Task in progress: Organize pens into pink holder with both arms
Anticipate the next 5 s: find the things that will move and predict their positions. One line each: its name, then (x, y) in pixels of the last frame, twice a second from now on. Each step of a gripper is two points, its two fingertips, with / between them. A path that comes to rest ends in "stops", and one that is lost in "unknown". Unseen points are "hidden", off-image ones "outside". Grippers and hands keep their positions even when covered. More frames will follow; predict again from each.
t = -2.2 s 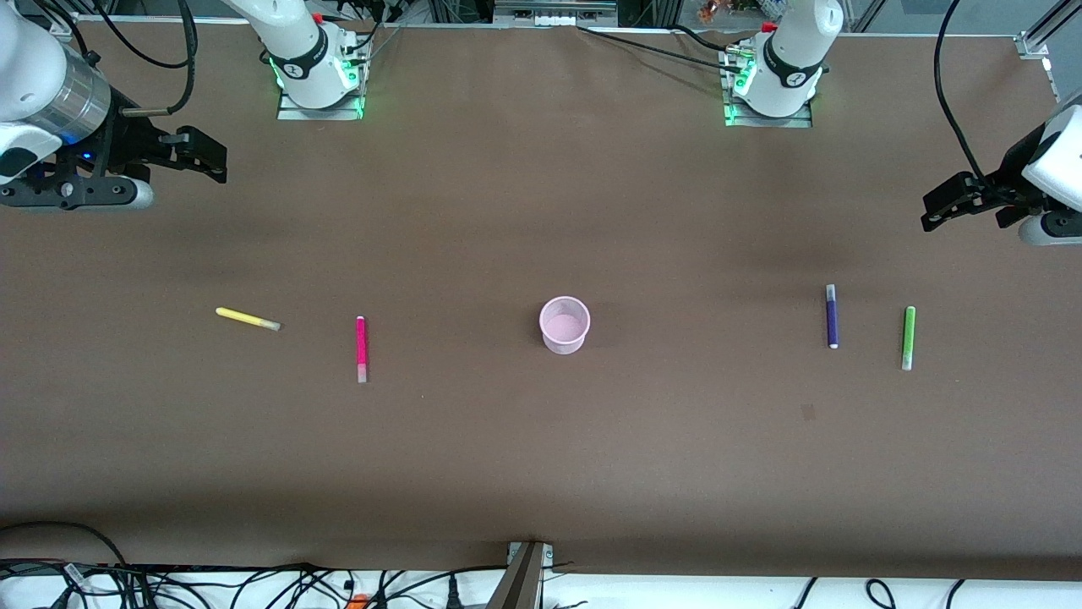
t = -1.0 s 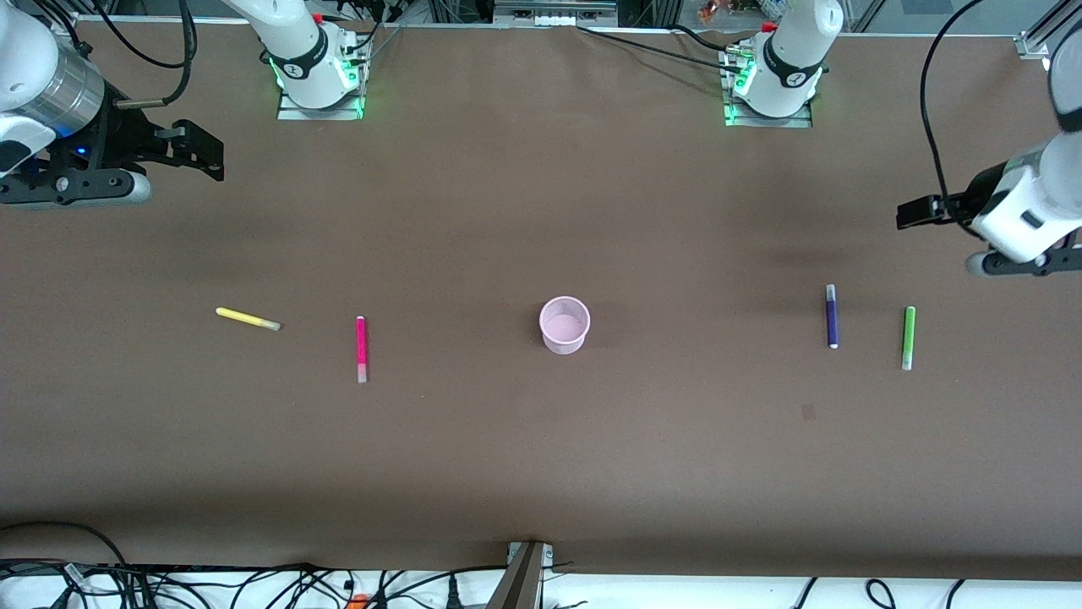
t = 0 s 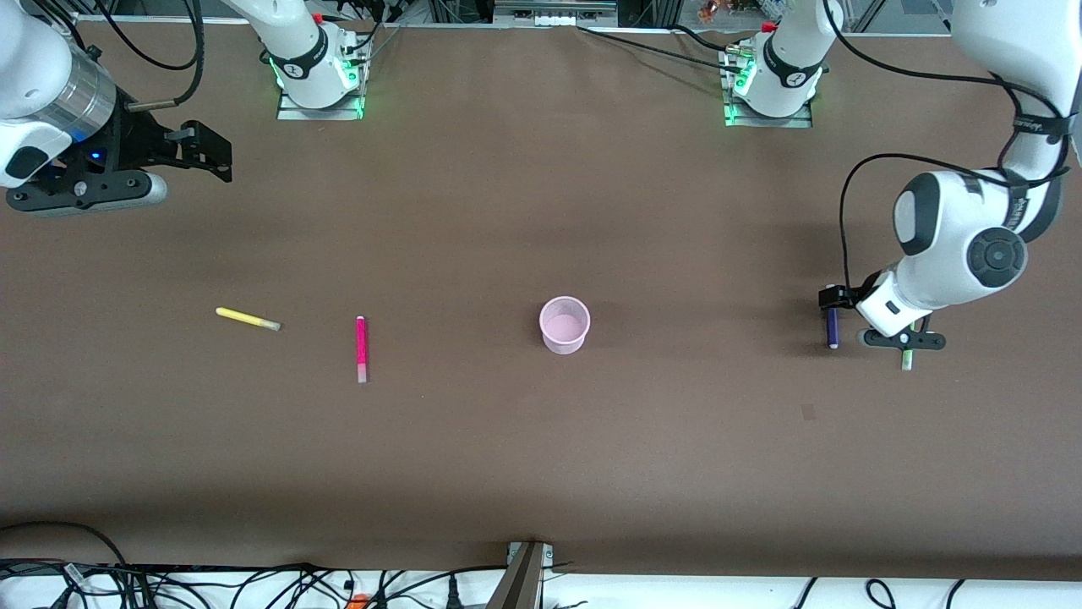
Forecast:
purple pen: (832, 316) (832, 316) (834, 316) (841, 315) (848, 314) (808, 297) (708, 288) (615, 314) (572, 326) (559, 329) (555, 329)
robot's left gripper: (824, 305)/(872, 308) (810, 326)/(854, 333) (815, 331)/(856, 340) (829, 339)/(838, 342) (838, 336)/(847, 339) (827, 312)/(835, 316) (694, 305)/(701, 312) (590, 329)/(596, 339) (537, 319)/(540, 328) (538, 326)/(540, 336) (536, 309)/(540, 344)
robot's right gripper: (155, 185)/(226, 177) (176, 196)/(242, 185) (170, 210)/(235, 200) (173, 211)/(237, 202) (173, 211)/(238, 199) (167, 207)/(230, 190) (170, 208)/(234, 191) (190, 223)/(251, 205) (267, 299)/(318, 284) (311, 333)/(355, 324) (327, 324)/(363, 320)

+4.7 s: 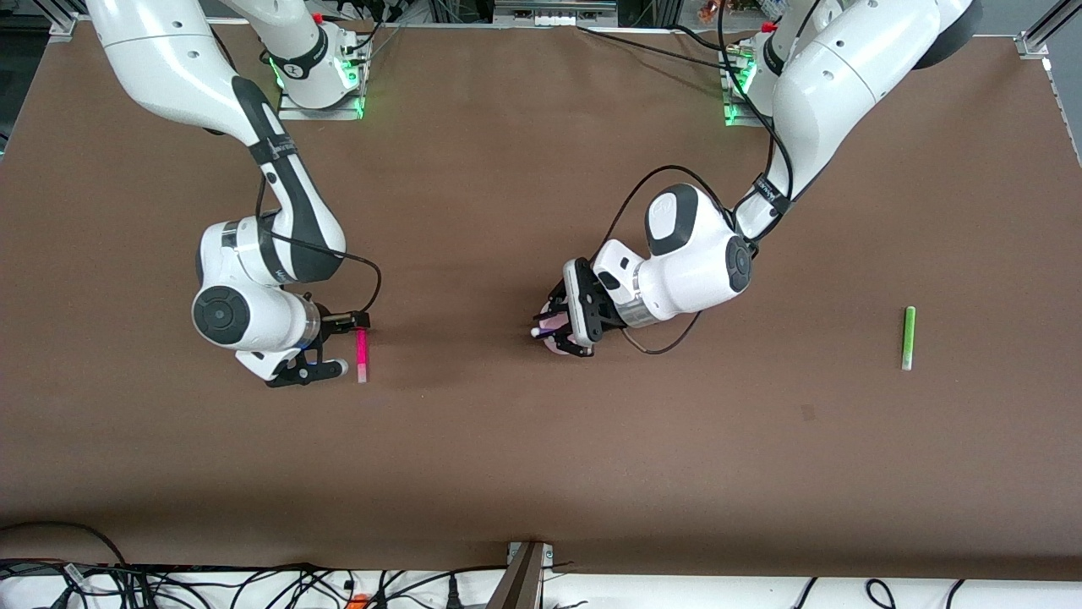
pink pen: (362, 348) (362, 348) (364, 346) (371, 340) (377, 333) (448, 305) (543, 267) (571, 285) (591, 303) (587, 311) (582, 320)
robot's left gripper: (537, 321)/(539, 336) (535, 284)/(541, 333) (561, 227)/(575, 278) (675, 216)/(712, 252) (823, 234)/(883, 255) (925, 240)/(1003, 248) (974, 234)/(1045, 234) (948, 203)/(1020, 203) stops
robot's right gripper: (317, 332)/(359, 325) (331, 327)/(365, 324) (346, 329)/(372, 327) (357, 332)/(364, 331) (364, 319)/(372, 320) (438, 272)/(445, 276) (556, 247)/(561, 254) (601, 273)/(605, 282) (606, 287)/(609, 295) (603, 296)/(606, 304) (596, 303)/(599, 311)

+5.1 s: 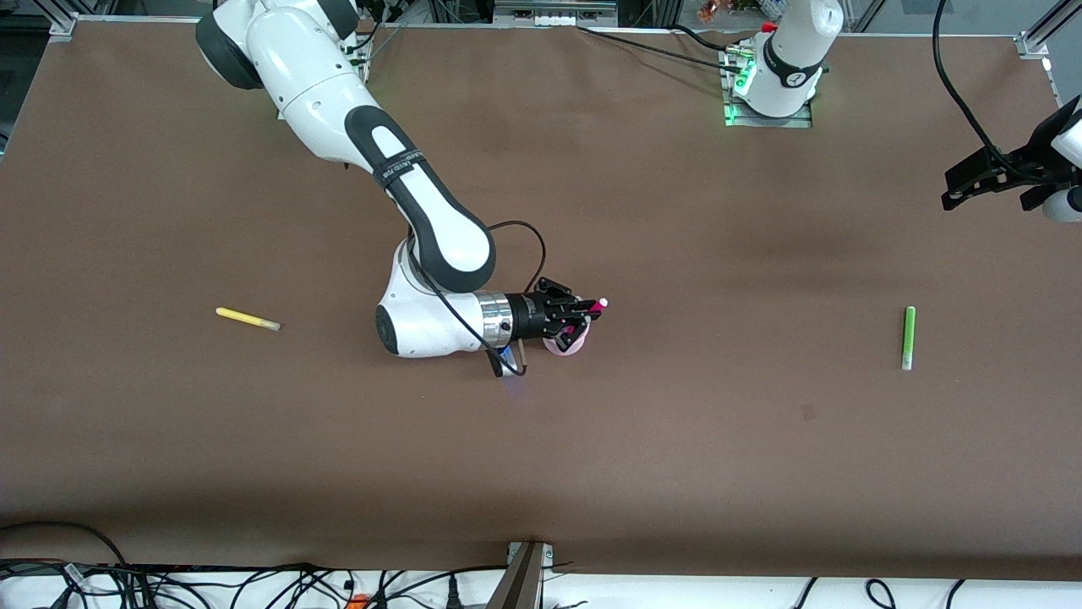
robot's right gripper: (594, 306)/(597, 313) (588, 311)/(591, 318) (587, 316)/(590, 324) (583, 317)/(586, 326) (570, 305)/(583, 340) (534, 303)/(558, 342) (469, 309)/(500, 343) (384, 280)/(422, 303) (279, 248)/(332, 253) (203, 229)/(263, 227) (183, 234)/(246, 233)

